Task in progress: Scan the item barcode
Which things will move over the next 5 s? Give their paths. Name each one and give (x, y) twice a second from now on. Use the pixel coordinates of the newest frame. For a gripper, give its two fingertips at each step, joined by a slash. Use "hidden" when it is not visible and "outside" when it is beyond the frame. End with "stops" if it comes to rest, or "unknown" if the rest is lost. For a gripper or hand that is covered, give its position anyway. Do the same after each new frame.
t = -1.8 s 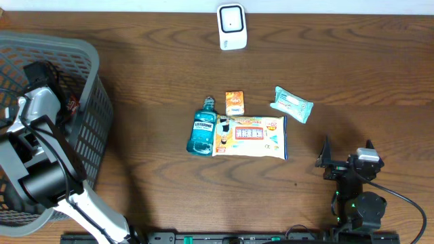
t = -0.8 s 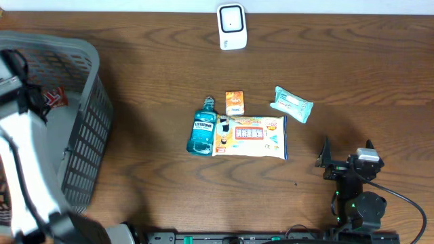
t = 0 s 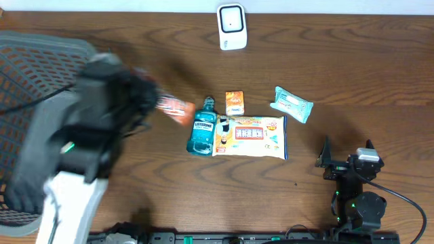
red candy bar: (165, 100) (263, 115) (292, 140) (302, 150) stops
robot's left gripper: (158, 86)/(159, 85) (262, 101)/(263, 101) (297, 128)/(298, 129) (275, 123)/(304, 130) (210, 83)/(242, 91) outside/(190, 11) (121, 34)/(173, 55) (90, 80)/(146, 98) (82, 92)/(143, 110) (75, 101)/(138, 119) (37, 132)/(114, 149)
robot's right gripper: (327, 136)/(366, 140) (327, 136)/(366, 140) (327, 136)/(366, 140) (327, 136)/(366, 140) (327, 136)/(366, 140) (327, 136)/(366, 140) (327, 136)/(366, 140) (327, 136)/(366, 140) (301, 143)/(315, 143) (284, 160)/(289, 157) (279, 167)/(285, 162)

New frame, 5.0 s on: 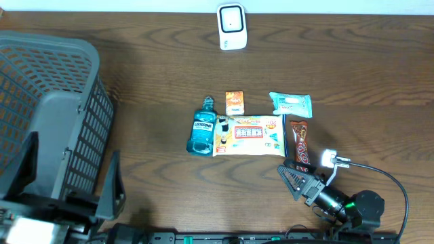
large white and yellow wipes pack: (250, 136) (250, 135) (250, 135) (250, 135) (247, 131) (247, 143) (242, 164) (243, 183) stops
robot's left gripper: (37, 132)/(114, 149) (13, 176)/(93, 190) (21, 195)/(97, 202) (19, 201)/(95, 209) (18, 202)/(95, 209) (18, 202)/(95, 209) (17, 203)/(94, 210) (16, 203)/(94, 211) (16, 203)/(94, 211) (18, 201)/(95, 208) (18, 198)/(95, 205)
robot's right gripper: (279, 167)/(285, 162) (279, 158)/(289, 164) (273, 139)/(283, 163) (255, 135)/(261, 162) (243, 138)/(243, 138) (244, 145)/(244, 145) (243, 167)/(243, 167) (247, 119)/(244, 123) (245, 130)/(240, 118) (223, 137)/(254, 124) (224, 180)/(249, 157)

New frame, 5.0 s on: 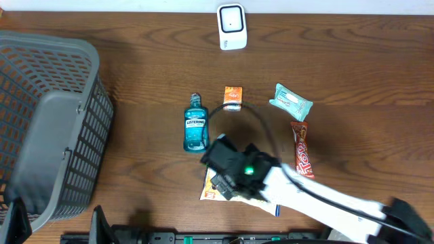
large white and yellow wipes pack: (243, 183) (244, 182) (245, 181) (247, 179) (219, 191) (210, 196) (210, 196) (210, 195) (210, 193) (207, 181) (207, 179)
robot's right gripper: (224, 180)/(249, 157) (222, 209)/(240, 181) (229, 220)/(246, 191) (243, 192)/(249, 187) (220, 189)/(220, 189) (202, 197)/(204, 189) (198, 220)/(214, 189) (206, 201)/(213, 187) (202, 200)/(202, 200) (200, 183)/(200, 183) (198, 182)/(198, 182)

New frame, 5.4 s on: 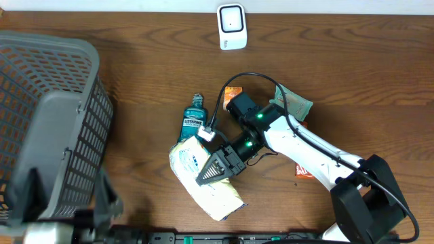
large white and yellow wipes pack: (207, 178) (215, 163) (229, 144) (238, 133) (238, 135) (240, 136) (246, 99) (237, 55) (219, 30) (220, 29) (280, 32)
robot's left gripper: (36, 167)/(99, 164) (76, 144)/(124, 140) (91, 140)/(136, 140) (120, 136)/(159, 142) (120, 135)/(159, 141) (124, 141)/(161, 148) (129, 157)/(164, 162) (132, 180)/(166, 184) stops
robot's right gripper: (198, 181)/(198, 181) (205, 166)/(205, 166) (230, 131)/(230, 131) (230, 131)/(230, 131) (231, 134)/(231, 134) (232, 134)/(232, 134) (247, 106)/(247, 106) (232, 49)/(232, 49) (217, 8)/(217, 8) (217, 7)/(217, 7) (278, 9)/(278, 9)

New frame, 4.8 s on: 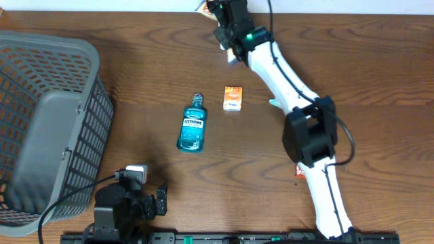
large white and yellow wipes pack: (221, 28) (370, 37) (419, 100) (430, 127) stops
small teal wipes packet: (292, 102) (292, 102) (292, 102) (292, 102) (292, 102) (292, 102) hidden (287, 100) (288, 99) (266, 116) (237, 139)
robot's right gripper: (231, 20)/(231, 20) (386, 23)/(386, 23) outside (430, 83)/outside (343, 41)/(377, 46) (277, 85)/(311, 76) (273, 115)/(294, 103) (283, 108)/(297, 98) (294, 105)/(294, 105) (259, 118)/(259, 118) (240, 146)/(240, 146)

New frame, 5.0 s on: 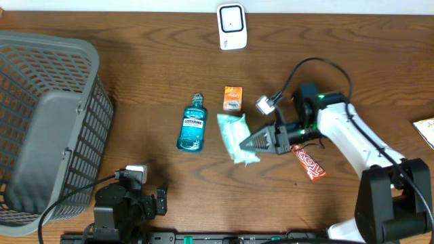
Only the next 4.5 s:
small teal wipes packet: (237, 139) (232, 154) (233, 156) (235, 152) (239, 108) (242, 63) hidden hidden hidden hidden
robot's right gripper: (240, 146)/(240, 146) (236, 161)/(236, 161) (236, 163)/(236, 163) (239, 170)/(239, 170) (236, 136)/(236, 136) (244, 73)/(244, 73) (236, 20)/(236, 20) (222, 16)/(222, 16) (280, 53)/(280, 53) (389, 84)/(389, 84)

